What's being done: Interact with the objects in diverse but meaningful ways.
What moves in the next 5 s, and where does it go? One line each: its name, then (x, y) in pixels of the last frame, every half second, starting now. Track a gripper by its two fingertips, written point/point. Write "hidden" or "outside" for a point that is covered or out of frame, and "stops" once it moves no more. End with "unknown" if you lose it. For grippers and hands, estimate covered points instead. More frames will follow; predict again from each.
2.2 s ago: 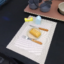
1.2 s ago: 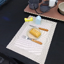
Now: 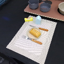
golden toy bread loaf: (35, 33) (35, 33) (35, 33) (35, 33) (35, 33) (35, 33) (35, 33) (35, 33) (35, 33) (35, 32) (36, 32)
gripper: outside outside outside outside (47, 10)/(47, 9) (47, 13)/(48, 11) (45, 17)/(47, 15) (41, 27)/(43, 25) (38, 32)/(40, 30) stops

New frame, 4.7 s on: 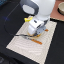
gripper: (37, 32)/(39, 30) (38, 32)/(40, 30) (38, 31)/(41, 30) (38, 32)/(41, 30) (41, 30)/(43, 28) (44, 24)/(46, 23) (42, 25)/(44, 24) (38, 30)/(40, 28) (36, 31)/(38, 29) (34, 32)/(36, 30) (34, 33)/(36, 31)

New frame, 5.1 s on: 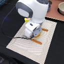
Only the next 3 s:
golden toy bread loaf: (36, 32) (35, 33) (36, 32) (30, 39) (24, 45) (22, 47) (21, 47)
gripper: (34, 33)/(36, 31) (34, 33)/(36, 31) (36, 32)/(38, 30) (31, 36)/(34, 34) (24, 45)/(27, 44) (22, 48)/(25, 46) (24, 44)/(28, 42)

